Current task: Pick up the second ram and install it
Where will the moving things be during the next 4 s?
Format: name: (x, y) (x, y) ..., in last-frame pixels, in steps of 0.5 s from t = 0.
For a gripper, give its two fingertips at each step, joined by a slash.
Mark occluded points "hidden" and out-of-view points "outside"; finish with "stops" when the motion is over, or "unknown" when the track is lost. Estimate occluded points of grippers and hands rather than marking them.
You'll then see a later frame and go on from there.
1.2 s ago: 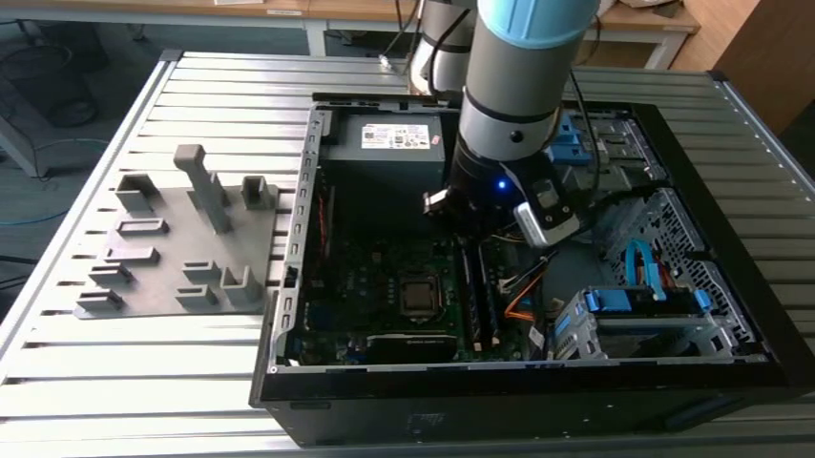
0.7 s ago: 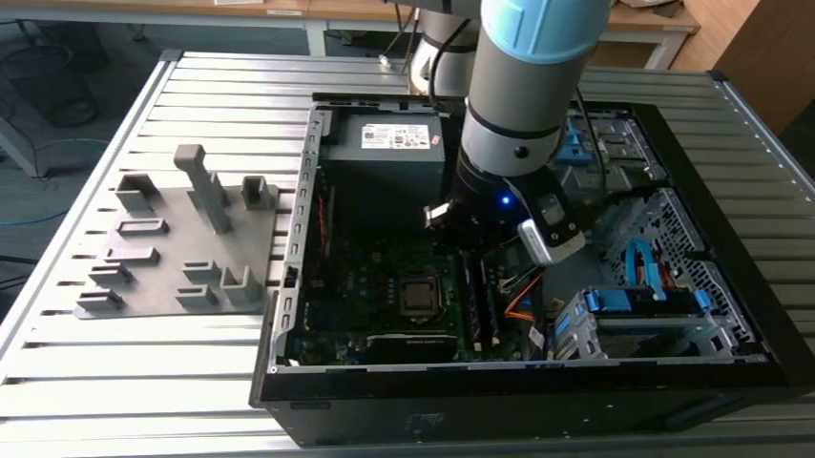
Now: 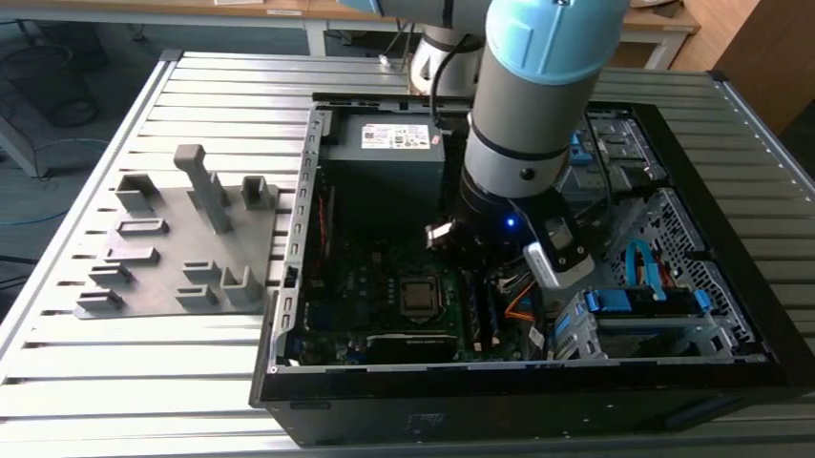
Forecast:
gripper: (475, 282)/(475, 282) (476, 292)/(476, 292) (475, 296)/(475, 296) (474, 299)/(474, 299) (475, 299)/(474, 299) (477, 292)/(476, 292) (474, 277)/(474, 277) (476, 265)/(475, 265) (477, 262)/(477, 262)

